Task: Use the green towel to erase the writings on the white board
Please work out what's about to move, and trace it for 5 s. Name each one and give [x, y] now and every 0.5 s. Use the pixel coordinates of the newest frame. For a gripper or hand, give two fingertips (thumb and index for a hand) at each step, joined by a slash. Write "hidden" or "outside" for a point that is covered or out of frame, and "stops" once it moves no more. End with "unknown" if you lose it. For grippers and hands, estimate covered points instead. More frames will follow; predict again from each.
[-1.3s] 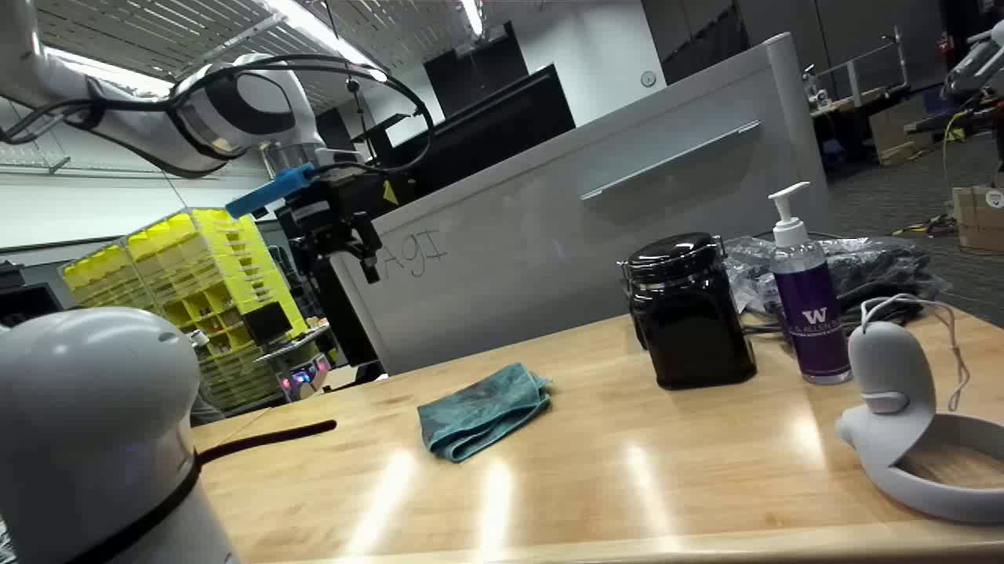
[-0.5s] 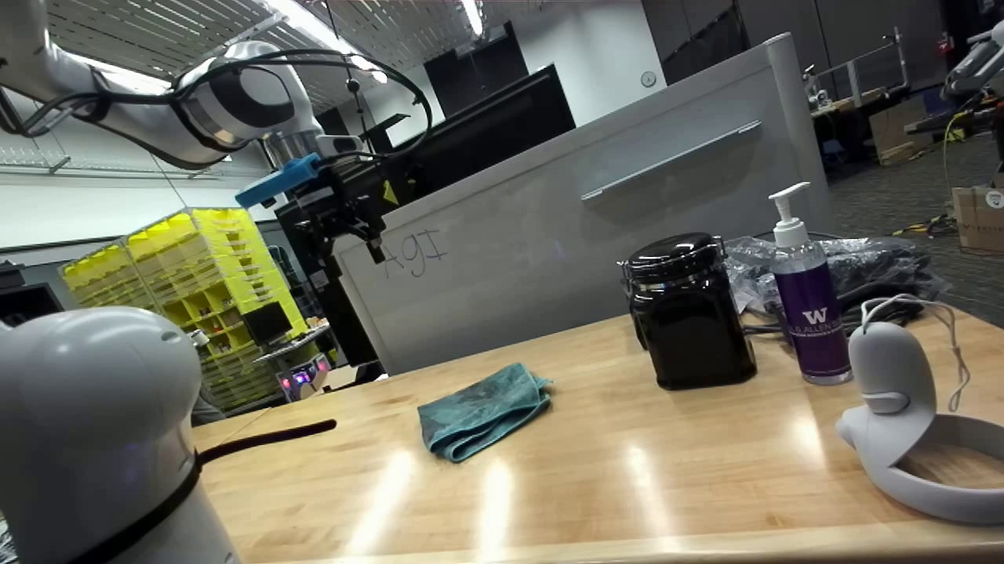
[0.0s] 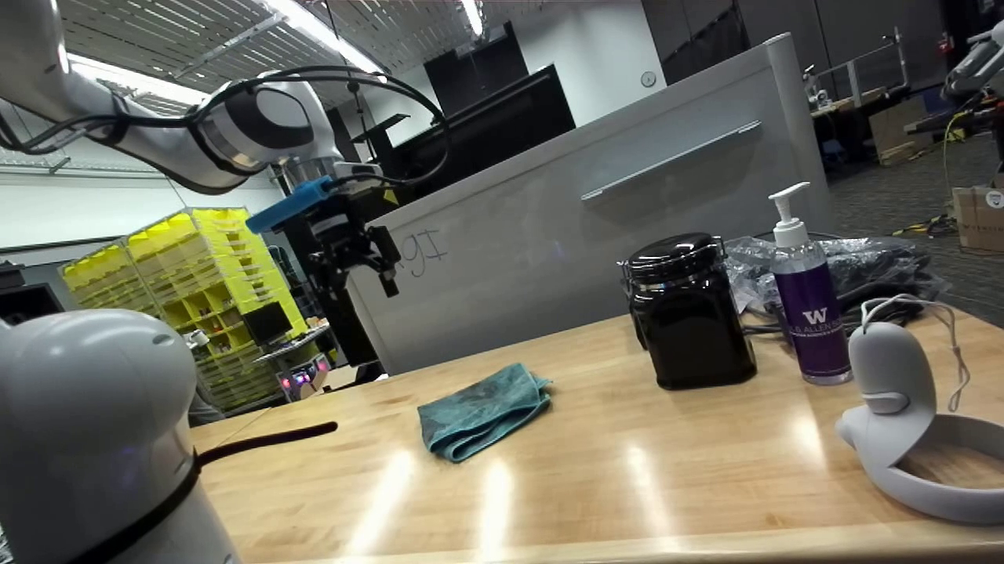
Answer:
green towel: [483, 412] [483, 412] [483, 412] [483, 412] [483, 412] [483, 412] [483, 407] [482, 401] [475, 381] [464, 326] [455, 310]
gripper: [394, 296]/[353, 311] [413, 330]/[368, 349] [443, 333]/[397, 353] [470, 337]/[425, 353] [495, 376]/[450, 389] [509, 415]/[465, 425] [505, 414]/[473, 421] [489, 414]/[484, 415] [478, 383]/[475, 384] [463, 327]/[460, 329] [459, 303]/[457, 305]

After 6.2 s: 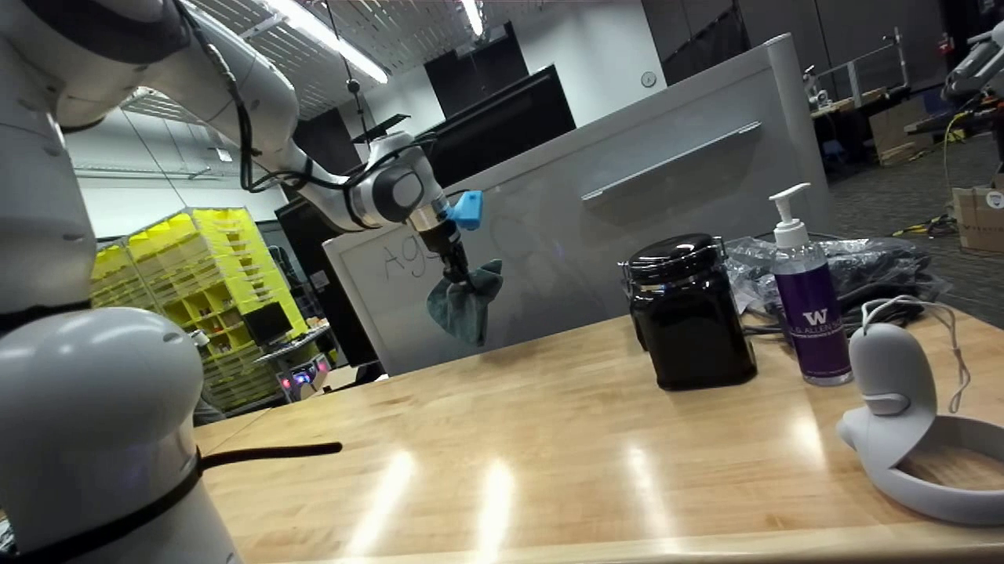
green towel: [464, 301] [434, 267] [408, 230] [409, 223] [428, 238] [444, 249] [453, 248] [463, 246] [462, 251] [449, 254] [434, 256]
gripper: [471, 289]/[471, 291] [449, 269]/[448, 270] [405, 215]/[403, 216] [406, 204]/[404, 206] [422, 227]/[420, 228] [447, 242]/[445, 244] [451, 244]/[449, 246] [467, 238]/[466, 240] [467, 248]/[466, 250] [455, 247]/[454, 249] [426, 256]/[425, 258]

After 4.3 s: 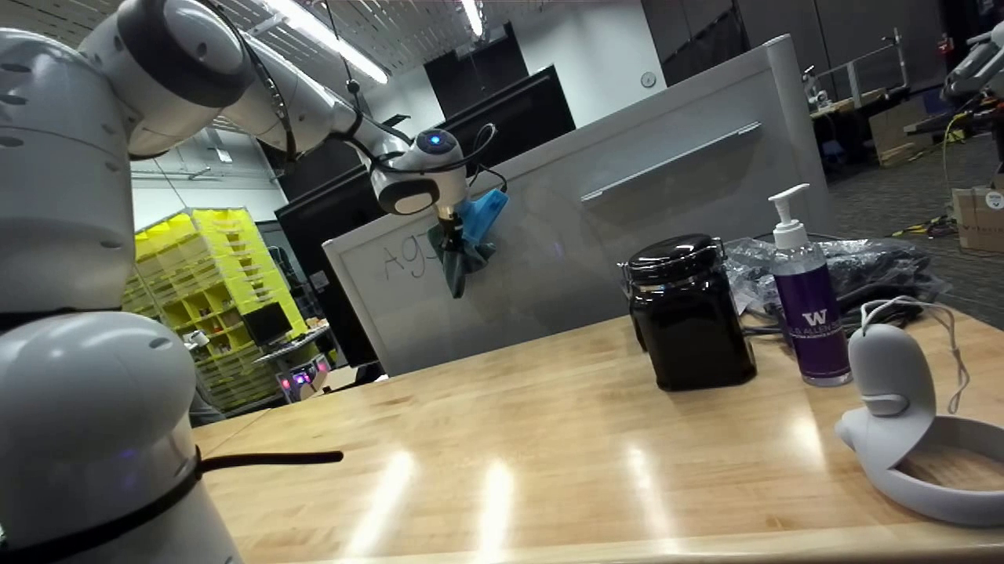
green towel: [460, 252] [436, 255] [433, 257] [431, 259] [428, 261] [418, 264] [408, 268] [408, 265] [448, 236] [462, 226] [453, 232]
gripper: [463, 248]/[462, 250] [441, 251]/[439, 253] [412, 260]/[411, 262] [414, 258]/[413, 260] [441, 256]/[440, 258] [408, 276]/[407, 278] [398, 270]/[397, 272] [416, 261]/[416, 263] [458, 227]/[457, 229] [480, 209]/[479, 212] [462, 229]/[461, 231]

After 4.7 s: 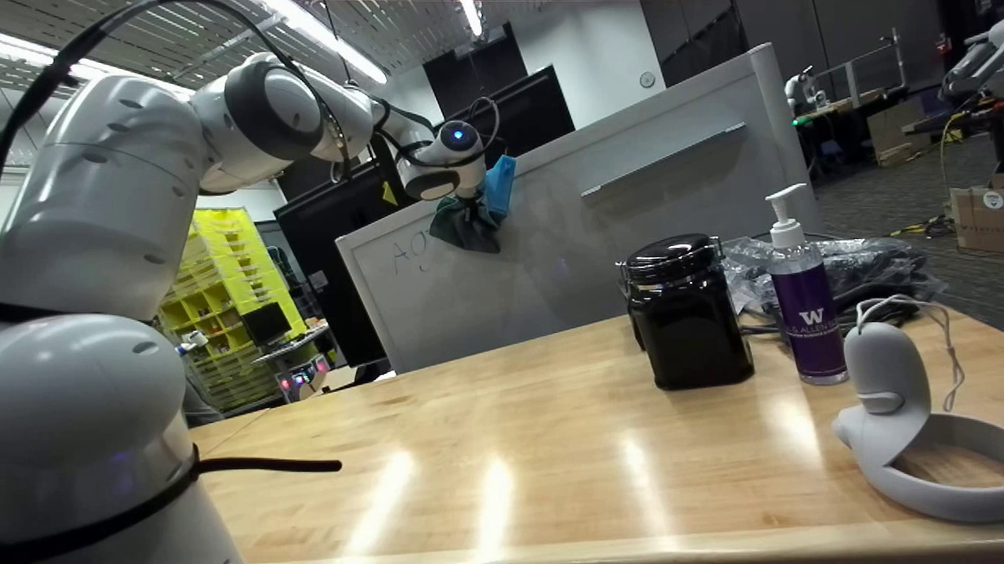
green towel: [466, 222] [442, 240] [417, 258] [398, 274] [401, 280] [425, 257] [450, 226] [459, 215] [455, 223] [445, 240] [413, 256]
gripper: [475, 214]/[475, 216] [448, 240]/[448, 243] [427, 251]/[426, 253] [407, 265]/[406, 267] [406, 273]/[406, 275] [432, 249]/[432, 251] [461, 207]/[461, 209] [467, 200]/[468, 202] [466, 204]/[466, 206] [457, 228]/[456, 230] [418, 244]/[417, 246]

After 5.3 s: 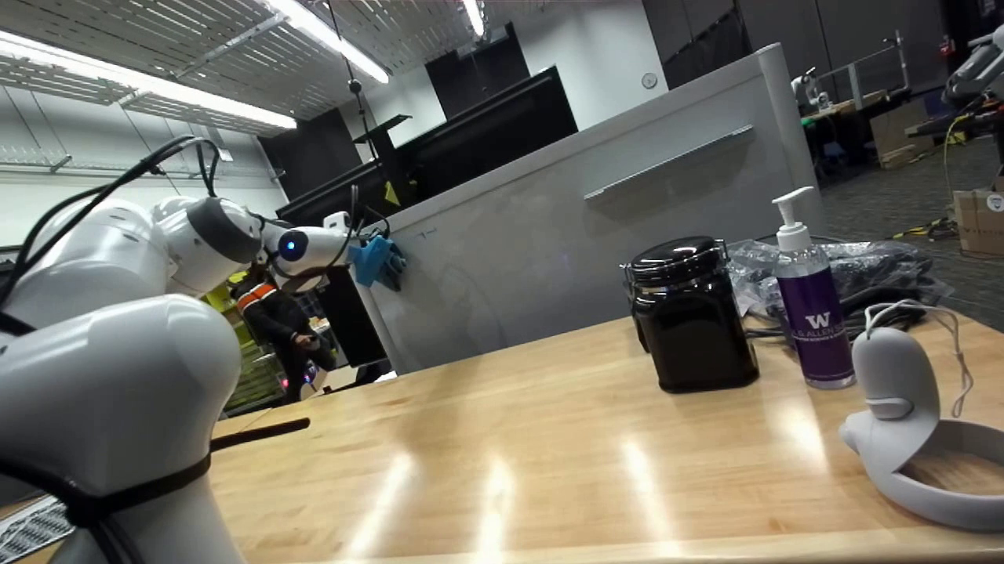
green towel: [386, 263] [372, 262] [400, 246] [443, 237] [470, 236] [452, 255] [423, 277] [404, 290] [412, 287] [431, 272] [447, 250]
human hand: [309, 338]/[309, 346] outside outside outside outside outside [896, 97]/[902, 103] [903, 173]/[912, 182] outside outside outside
gripper: [389, 248]/[388, 250] [371, 248]/[370, 250] [404, 230]/[404, 232] [459, 216]/[458, 218] [480, 221]/[479, 223] [464, 240]/[463, 243] [426, 267]/[426, 269] [409, 274]/[406, 281] [410, 265]/[403, 281] [430, 255]/[429, 258] [449, 233]/[449, 235]

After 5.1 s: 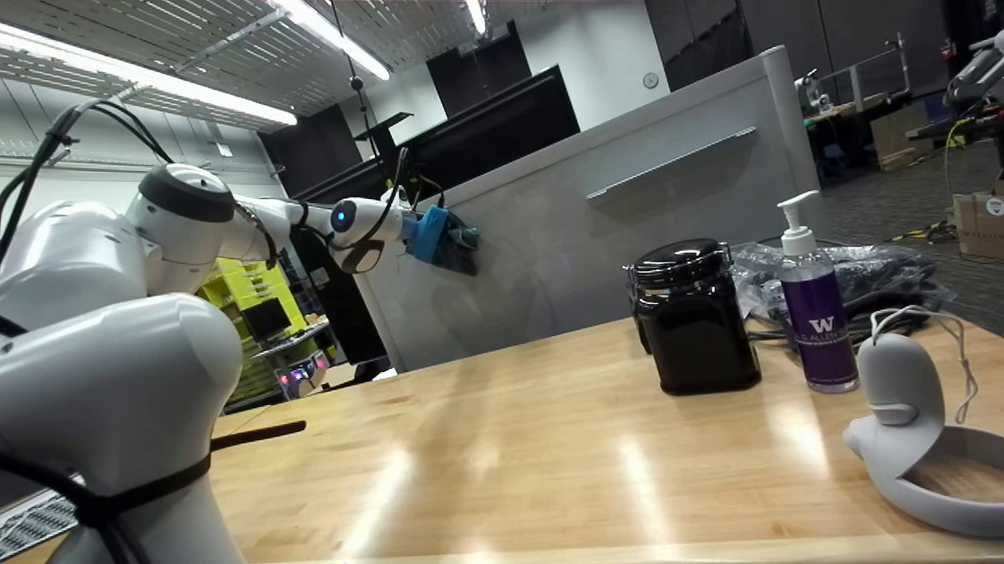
green towel: [452, 244] [440, 250] [410, 268] [407, 264] [427, 232] [443, 194] [433, 179] [399, 176] [326, 165] [303, 179] [358, 188]
gripper: [452, 229]/[451, 231] [439, 234]/[438, 236] [403, 255]/[402, 257] [401, 253]/[401, 255] [424, 215]/[424, 217] [449, 181]/[450, 183] [444, 176]/[444, 179] [401, 162]/[400, 164] [316, 147]/[316, 150] [303, 162]/[302, 164] [372, 171]/[372, 174]

